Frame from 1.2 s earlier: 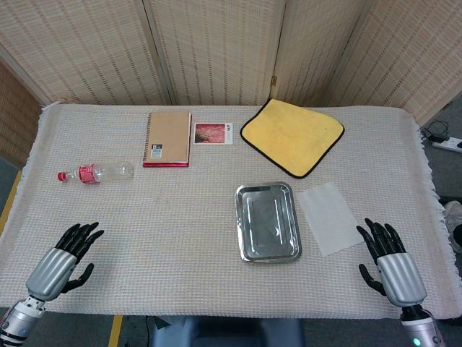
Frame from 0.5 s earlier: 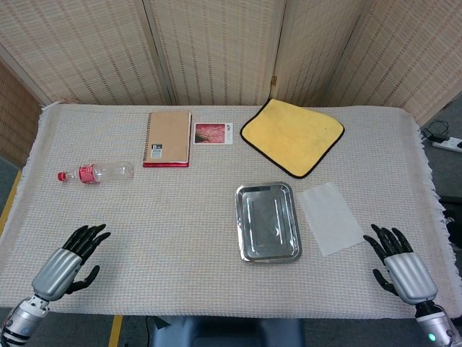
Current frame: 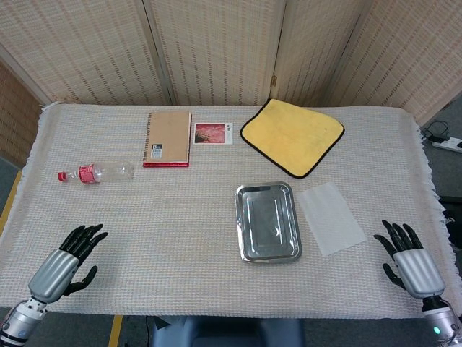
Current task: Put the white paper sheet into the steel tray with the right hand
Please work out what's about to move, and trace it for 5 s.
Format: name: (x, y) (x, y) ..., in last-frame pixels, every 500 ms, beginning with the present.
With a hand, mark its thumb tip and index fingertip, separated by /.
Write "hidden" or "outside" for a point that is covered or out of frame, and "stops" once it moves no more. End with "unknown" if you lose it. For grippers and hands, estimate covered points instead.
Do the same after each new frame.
white paper sheet: (330, 218) (330, 218) (330, 218) (330, 218) (330, 218) (335, 216) (330, 219) (329, 213) (321, 203) (286, 193) (278, 212)
left robot hand: (95, 267)/(108, 233) (93, 263)/(105, 230) (93, 263)/(104, 230) (91, 261)/(101, 227) (89, 259)/(99, 226) (88, 257)/(98, 224) (88, 257)/(97, 223) (88, 257)/(97, 223) (88, 257)/(97, 223) stops
right robot hand: (385, 265)/(375, 236) (373, 259)/(365, 239) (369, 253)/(362, 234) (364, 251)/(355, 225) (359, 246)/(350, 221) (356, 246)/(348, 223) (355, 247)/(351, 231) (353, 236)/(352, 222) (345, 224)/(345, 211) (316, 224)/(316, 212) (301, 241)/(303, 229)

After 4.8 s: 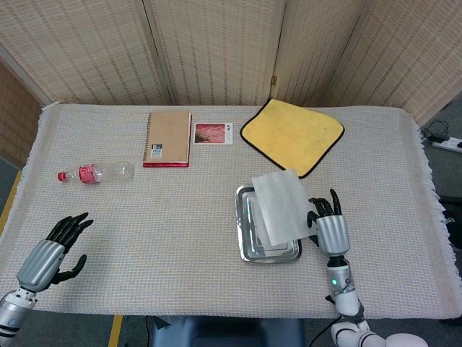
white paper sheet: (284, 207) (269, 219) (266, 223) (264, 227) (267, 226) stops
left robot hand: (84, 255)/(93, 221) (85, 260)/(95, 224) (86, 260)/(95, 225) (86, 261)/(95, 226) (86, 261)/(95, 226) (83, 260)/(92, 223) (79, 257)/(86, 220) (78, 256)/(84, 219) (76, 254)/(81, 217) (73, 253)/(78, 216) (73, 254)/(77, 216)
right robot hand: (310, 236)/(310, 226) (288, 248)/(294, 235) (284, 253)/(288, 242) (284, 257)/(284, 240) (287, 254)/(278, 208) (287, 253)/(279, 209) (282, 251)/(270, 210) (283, 251)/(270, 210) (282, 252)/(269, 211) (280, 255)/(267, 213) (279, 256)/(266, 210)

